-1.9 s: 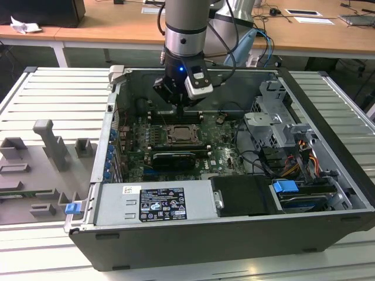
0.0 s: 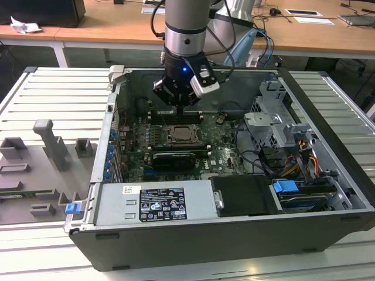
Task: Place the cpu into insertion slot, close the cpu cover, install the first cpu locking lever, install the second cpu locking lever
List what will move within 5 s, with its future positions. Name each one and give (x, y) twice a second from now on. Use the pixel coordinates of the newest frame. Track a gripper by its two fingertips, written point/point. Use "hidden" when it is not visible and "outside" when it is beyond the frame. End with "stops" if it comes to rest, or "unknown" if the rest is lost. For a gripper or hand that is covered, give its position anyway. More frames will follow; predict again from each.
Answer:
gripper: (179, 118)/(179, 118) (179, 119)/(178, 119) (173, 119)/(173, 119) (172, 119)/(171, 119) (169, 119)/(169, 119) (165, 119)/(165, 119) (161, 119)/(161, 119) (158, 119)/(157, 119) (155, 119)/(155, 119) stops

